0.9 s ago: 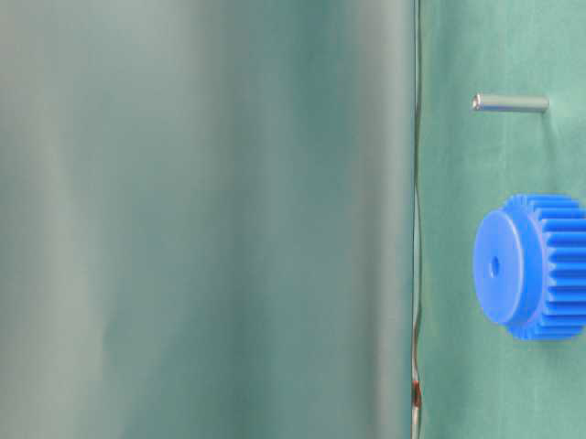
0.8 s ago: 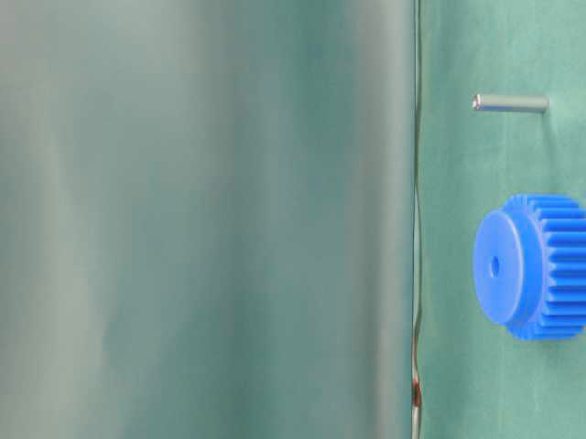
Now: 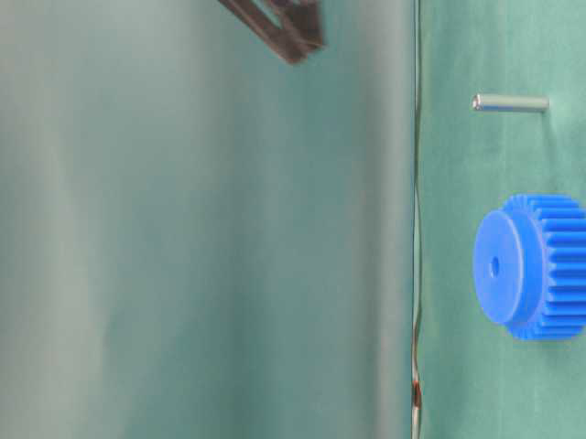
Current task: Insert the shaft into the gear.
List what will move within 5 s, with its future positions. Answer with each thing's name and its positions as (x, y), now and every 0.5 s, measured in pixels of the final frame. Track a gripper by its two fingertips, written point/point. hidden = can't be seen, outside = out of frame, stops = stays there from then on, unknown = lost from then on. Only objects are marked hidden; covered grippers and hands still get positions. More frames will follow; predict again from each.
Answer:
silver metal shaft: (511, 103) (511, 103) (511, 103) (510, 103) (460, 116) (420, 187) (418, 254) (451, 268) (490, 266) (508, 266) (517, 265)
black robot gripper: (299, 61)/(317, 48) (383, 81)/(386, 73) (468, 101)/(455, 99) (497, 109)/(485, 108) (445, 122)/(437, 121) (404, 193)/(397, 191) (402, 261)/(396, 258) (435, 275)/(430, 273) (474, 272)/(469, 270) (489, 272)/(484, 269) (494, 274)/(489, 269)

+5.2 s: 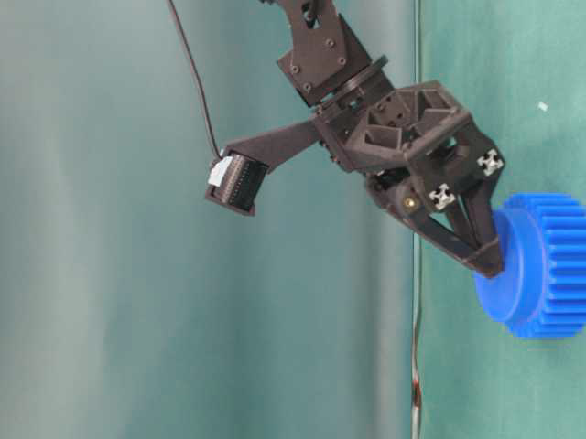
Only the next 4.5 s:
black robot gripper: (496, 275)/(486, 262) (343, 246)/(336, 231) (209, 140)/(205, 135) (194, 64)/(190, 62) (200, 50)/(196, 48) stops

